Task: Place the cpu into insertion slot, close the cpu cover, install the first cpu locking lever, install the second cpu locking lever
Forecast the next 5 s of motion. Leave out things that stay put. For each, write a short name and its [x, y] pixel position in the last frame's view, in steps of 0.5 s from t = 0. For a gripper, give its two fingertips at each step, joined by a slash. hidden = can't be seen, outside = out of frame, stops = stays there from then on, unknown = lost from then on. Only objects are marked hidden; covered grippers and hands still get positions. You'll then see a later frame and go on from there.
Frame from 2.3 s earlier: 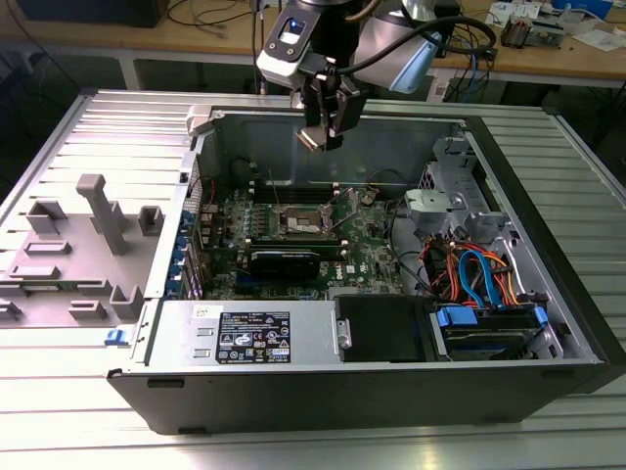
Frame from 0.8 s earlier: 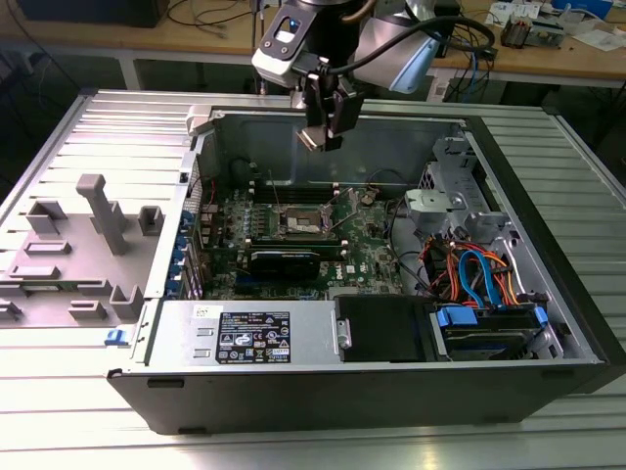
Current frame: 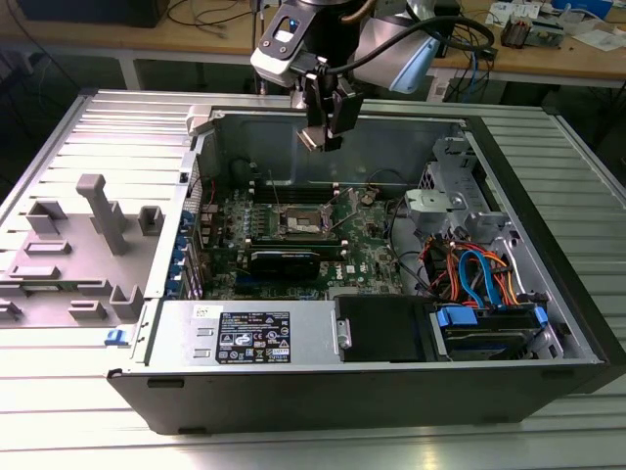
square silver CPU: [319, 138] [319, 138] [319, 138] [319, 139] [320, 141] [321, 143] [321, 147] [320, 151] [317, 156] stops
gripper: [330, 147]/[315, 128] [330, 147]/[315, 128] [330, 148]/[316, 128] [329, 149]/[316, 129] [328, 151]/[318, 131] [327, 154]/[320, 134] [325, 159]/[321, 138] [321, 162]/[318, 141] [319, 169]/[317, 148] stops

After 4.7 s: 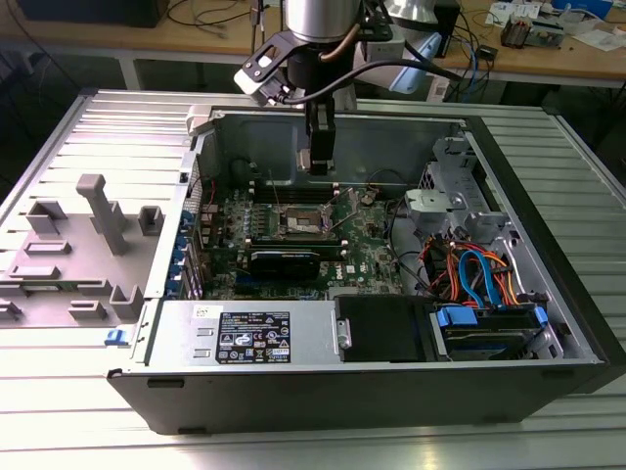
square silver CPU: [316, 160] [316, 160] [316, 160] [316, 160] [316, 160] [316, 160] [315, 161] [314, 166] [312, 172] stops
gripper: [318, 172]/[316, 152] [318, 172]/[316, 152] [318, 173]/[316, 152] [318, 173]/[316, 152] [318, 173]/[316, 152] [318, 173]/[316, 152] [317, 173]/[315, 153] [316, 179]/[314, 158] [314, 184]/[312, 163] [314, 188]/[312, 168] [313, 189]/[311, 168]

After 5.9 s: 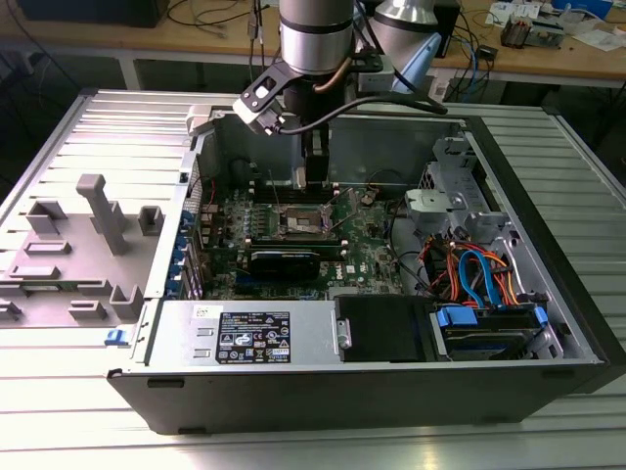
square silver CPU: [311, 179] [310, 180] [310, 180] [310, 180] [310, 184] [310, 186] [310, 187] [310, 187] [309, 189] [307, 194] [304, 201]
gripper: [313, 190]/[311, 170] [313, 192]/[311, 171] [313, 192]/[311, 171] [313, 192]/[311, 171] [313, 195]/[311, 174] [312, 199]/[310, 178] [312, 199]/[310, 178] [312, 199]/[310, 178] [312, 199]/[310, 179] [311, 206]/[309, 185] [307, 212]/[305, 191]

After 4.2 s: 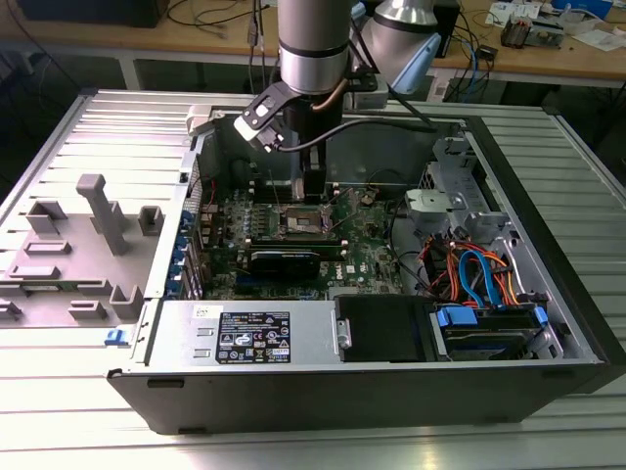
square silver CPU: [309, 190] [306, 197] [304, 201] [304, 204] [304, 207] [305, 210] [305, 214] [305, 216] stops
gripper: [312, 201]/[310, 180] [309, 208]/[307, 187] [306, 214]/[305, 194] [306, 217]/[305, 197] [306, 217]/[305, 197] [306, 221]/[305, 200] [306, 226]/[304, 206] stops

